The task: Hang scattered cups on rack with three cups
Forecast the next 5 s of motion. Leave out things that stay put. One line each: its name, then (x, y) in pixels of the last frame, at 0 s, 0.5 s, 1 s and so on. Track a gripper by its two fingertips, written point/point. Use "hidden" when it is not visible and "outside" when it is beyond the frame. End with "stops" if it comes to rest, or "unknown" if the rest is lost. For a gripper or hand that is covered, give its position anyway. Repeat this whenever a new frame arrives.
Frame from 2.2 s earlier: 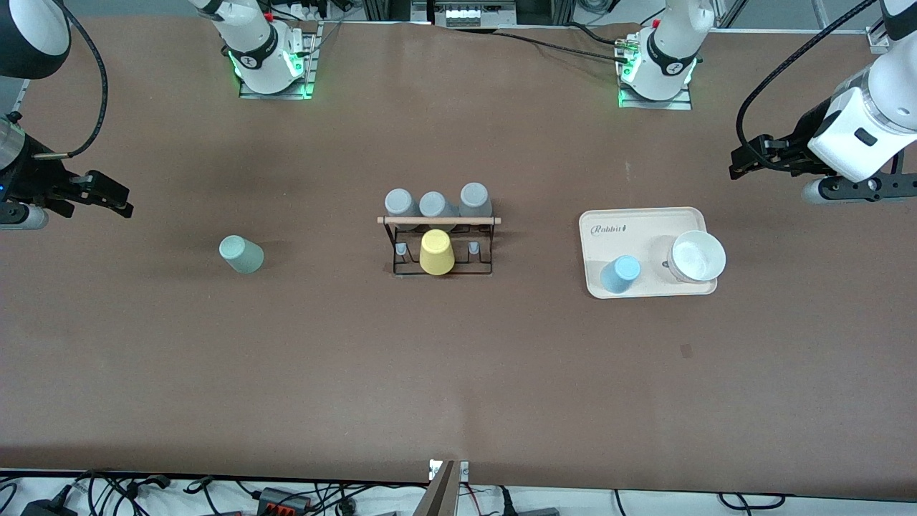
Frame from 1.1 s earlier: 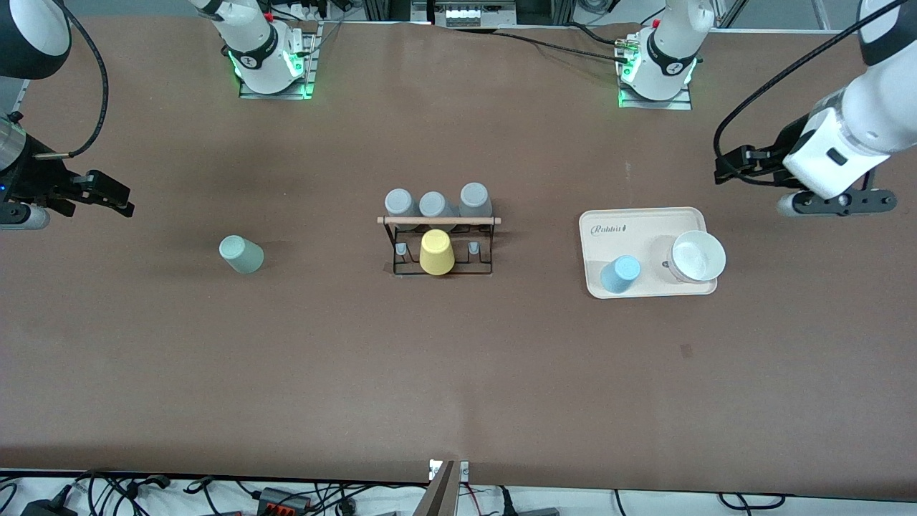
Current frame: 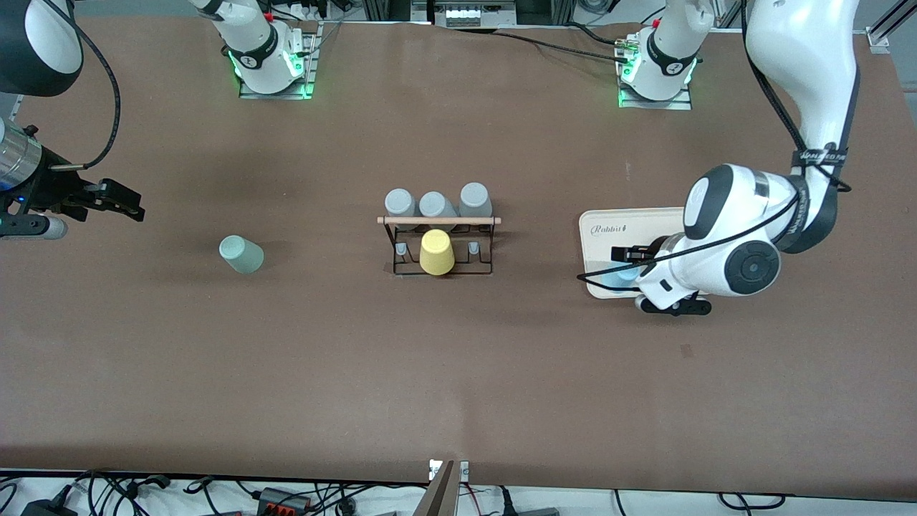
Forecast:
light blue cup: (620, 274) (620, 274) (620, 274) (620, 274) (620, 276) (608, 275) (561, 268) (502, 256) (488, 253) (481, 252) hidden
robot's left gripper: (618, 253)/(660, 254) (610, 258)/(650, 259) (604, 262)/(643, 263) (605, 265)/(644, 268) (609, 267)/(635, 269) (607, 271)/(634, 272) (551, 251)/(581, 251) (488, 237)/(519, 234) (478, 239)/(508, 235) (468, 236)/(497, 232) (462, 245)/(490, 241)
robot's right gripper: (87, 216)/(140, 217) (104, 219)/(155, 218) (118, 224)/(167, 223) stops

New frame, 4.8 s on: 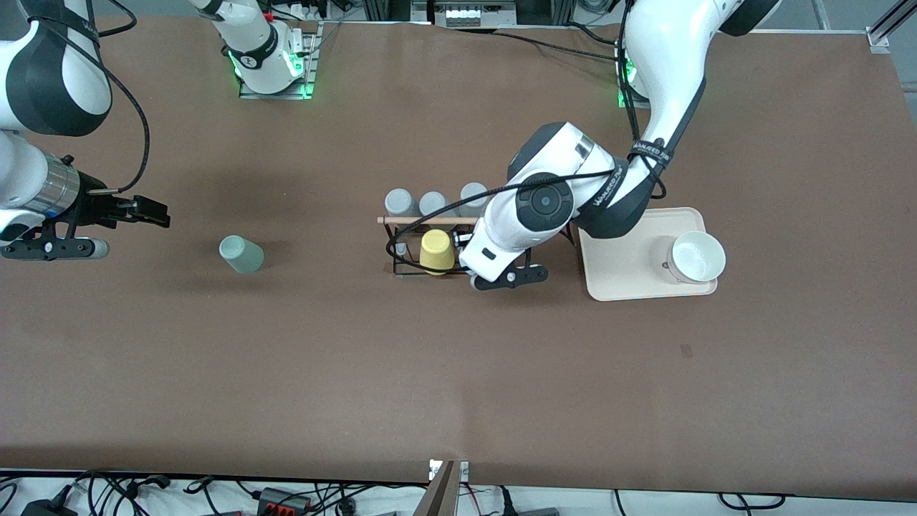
pale green cup: (241, 254) (241, 254) (241, 254) (241, 254) (241, 254) (242, 255) (242, 255) (242, 256) (241, 259) (273, 267) (316, 267)
robot's left gripper: (464, 243)/(493, 239) (463, 253)/(501, 248) (557, 242)/(608, 228) (631, 226)/(683, 206) (666, 212)/(723, 203) (664, 193)/(722, 187) (690, 191)/(748, 189) (692, 192)/(750, 190) (702, 197)/(761, 193) (710, 195)/(769, 191) (713, 194)/(771, 190)
robot's right gripper: (117, 223)/(166, 223) (114, 223)/(162, 223) (120, 225)/(167, 225) (159, 227)/(203, 227) (197, 238)/(238, 241) (209, 244)/(247, 249) (215, 247)/(252, 251) (218, 249)/(255, 253) (223, 254)/(249, 256) (240, 263)/(272, 260) (324, 256)/(356, 250)

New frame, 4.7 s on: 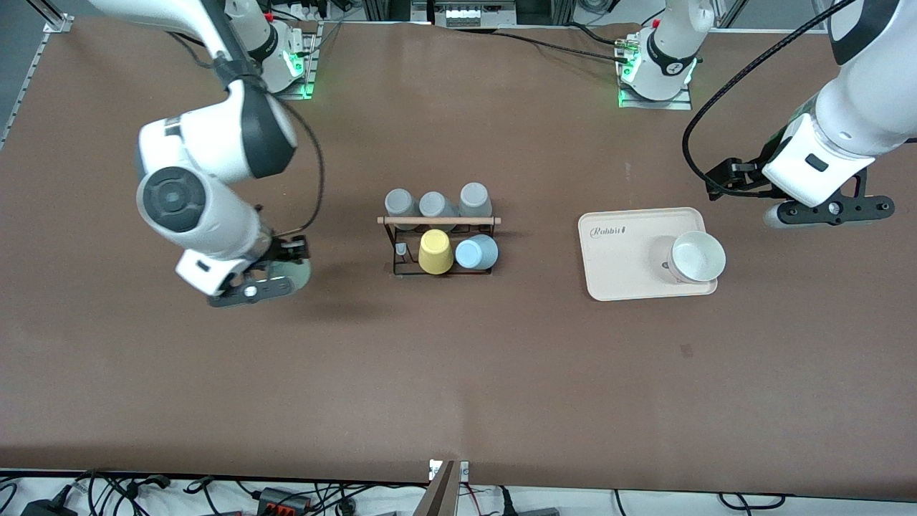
pale green cup: (289, 269) (327, 265) (365, 261) (398, 258) stops
robot's right gripper: (266, 265)/(299, 259) (333, 255)/(365, 250) (377, 242)/(409, 239) (375, 246)/(406, 243) (383, 249)/(413, 247) (387, 256)/(416, 254) (369, 260)/(413, 260) (266, 288)/(315, 295) (152, 295)/(203, 303) (88, 279)/(144, 282) (56, 250)/(116, 252)

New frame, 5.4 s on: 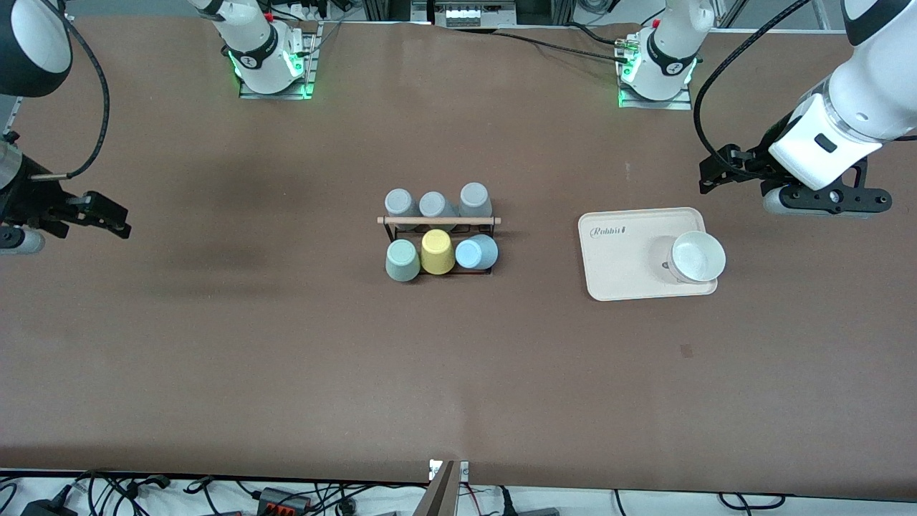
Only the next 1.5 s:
robot's right gripper: (69, 232)/(126, 233) (84, 202)/(138, 202) stops

